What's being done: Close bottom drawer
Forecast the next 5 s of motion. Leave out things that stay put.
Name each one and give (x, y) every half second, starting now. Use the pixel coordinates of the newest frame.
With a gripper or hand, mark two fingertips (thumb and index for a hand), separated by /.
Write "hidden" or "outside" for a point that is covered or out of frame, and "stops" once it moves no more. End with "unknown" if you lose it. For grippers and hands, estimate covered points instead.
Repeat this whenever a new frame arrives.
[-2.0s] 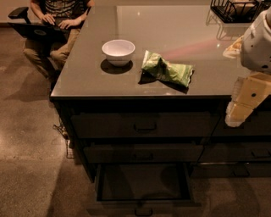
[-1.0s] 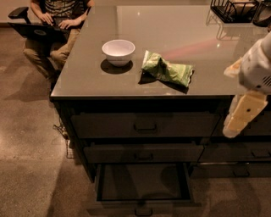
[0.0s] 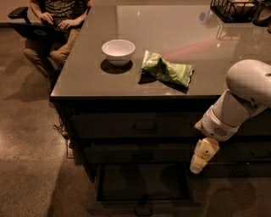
robot gripper: (195, 171)/(196, 126) (190, 173)/(193, 131) (179, 181)/(188, 145) (166, 195)/(179, 162) (159, 205)/(173, 174) (155, 213)/(168, 185) (152, 215)/(164, 197) outside outside outside outside
human hand on the left: (53, 19)/(53, 25) (54, 19)/(53, 25) (54, 19)/(53, 24) (54, 20)/(53, 25) (54, 20)/(53, 24) (55, 21)/(55, 24) (53, 20)/(53, 25) (53, 20)/(53, 25) (42, 22)/(37, 25) stops
human hand on the right: (62, 22)/(59, 26) (62, 22)/(59, 26) (62, 22)/(59, 26) (62, 22)/(59, 26) (62, 22)/(59, 26) (62, 22)/(59, 26) (62, 22)/(59, 26) (61, 22)/(59, 25) (61, 29)/(65, 35) stops

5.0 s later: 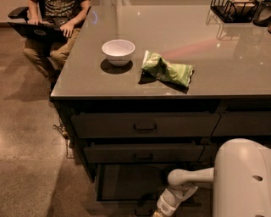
dark gray drawer with black handle: (143, 188) (143, 188) (143, 188) (143, 187) (143, 183) (142, 178) (142, 173) (142, 171) (142, 169) (142, 168) (141, 166)
robot gripper: outside outside (159, 215)/(166, 207) (160, 215)/(165, 204) (160, 213)/(165, 201) (163, 208)/(168, 197) (166, 200)/(171, 191) (167, 194)/(171, 186) (167, 188)/(171, 181) (166, 185)/(171, 179) (165, 183)/(170, 177)

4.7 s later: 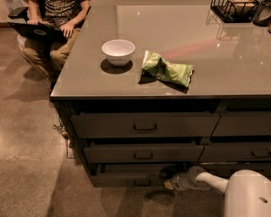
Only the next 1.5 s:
robot gripper: (165, 184)/(170, 178) (165, 183)/(170, 177) (165, 181)/(170, 175) (165, 178)/(170, 173)

